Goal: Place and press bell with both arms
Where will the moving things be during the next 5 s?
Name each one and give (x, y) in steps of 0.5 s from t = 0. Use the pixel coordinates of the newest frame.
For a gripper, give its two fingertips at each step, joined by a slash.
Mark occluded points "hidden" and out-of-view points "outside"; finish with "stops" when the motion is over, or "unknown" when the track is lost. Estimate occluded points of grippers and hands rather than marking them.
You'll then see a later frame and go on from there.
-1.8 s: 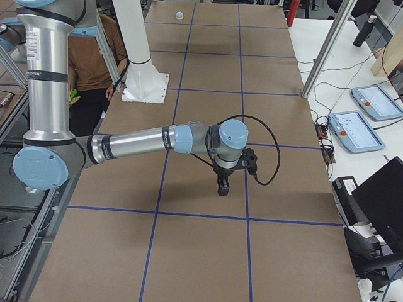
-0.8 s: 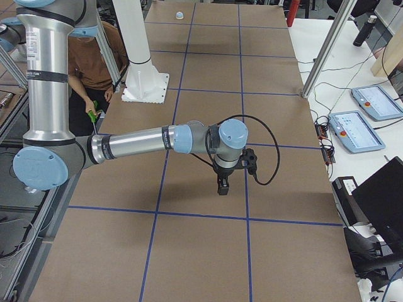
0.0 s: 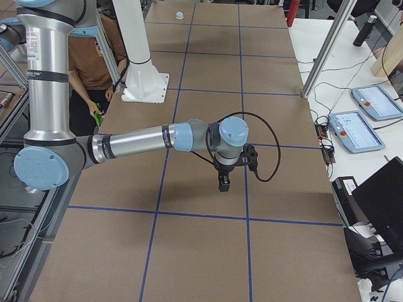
small blue and white bell: (179, 15) (179, 15) (179, 15) (179, 15) (179, 15) (179, 15) (179, 15) (179, 15) (181, 16) (183, 17) (201, 27)
robot's left gripper: outside/(209, 2) (204, 3)/(202, 8) (194, 9)/(193, 14) (186, 12)/(185, 17) (183, 14)/(182, 19) (181, 15)/(180, 20) (180, 16)/(178, 21) (180, 17)/(178, 21) (178, 17)/(176, 20) (180, 19)/(178, 22) (198, 28)/(196, 31)
robot's right gripper: (219, 167)/(221, 188) (219, 166)/(222, 187) (220, 166)/(224, 187) (222, 165)/(228, 186) (223, 164)/(229, 184) stops

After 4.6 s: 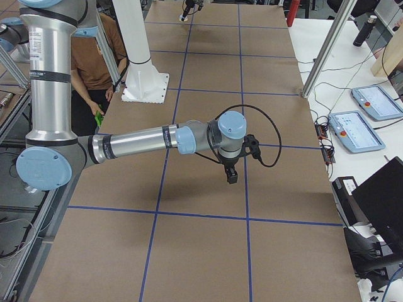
small blue and white bell: (183, 18) (205, 29) (214, 44) (219, 59) (218, 76) (217, 86) stops
robot's left gripper: (183, 21)/(181, 23) (202, 30)/(200, 33) (215, 42)/(213, 46) (221, 66)/(219, 71) (219, 82)/(217, 88) (217, 86)/(215, 92) (216, 88)/(215, 94) (218, 88)/(216, 94) (221, 84)/(220, 92) (229, 69)/(229, 76) (229, 49)/(227, 55)
robot's right gripper: (223, 161)/(230, 180) (224, 161)/(230, 181) (223, 162)/(229, 181) (221, 164)/(227, 184) (221, 164)/(227, 184) (221, 165)/(227, 184) (222, 164)/(227, 184) (224, 160)/(231, 179) (234, 143)/(240, 161) (241, 105)/(243, 120) (228, 85)/(227, 94)

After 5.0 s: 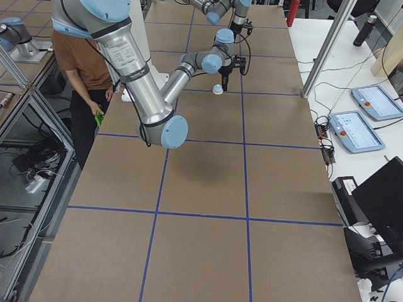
robot's left gripper: (229, 49)/(227, 55) (227, 35)/(225, 41) (225, 32)/(224, 38) (225, 33)/(223, 38) (225, 32)/(223, 38) (225, 32)/(223, 38) (226, 31)/(223, 36) (229, 18)/(225, 23) (229, 4)/(226, 9) outside/(226, 3) outside/(224, 3)
robot's right gripper: (227, 85)/(227, 94) (219, 81)/(219, 81) (219, 83)/(219, 83) (220, 86)/(220, 86) (218, 87)/(218, 87) (221, 84)/(221, 84) (228, 100)/(228, 100) (237, 140)/(237, 140) (235, 174)/(236, 179) (233, 177)/(236, 195) (231, 175)/(235, 195)

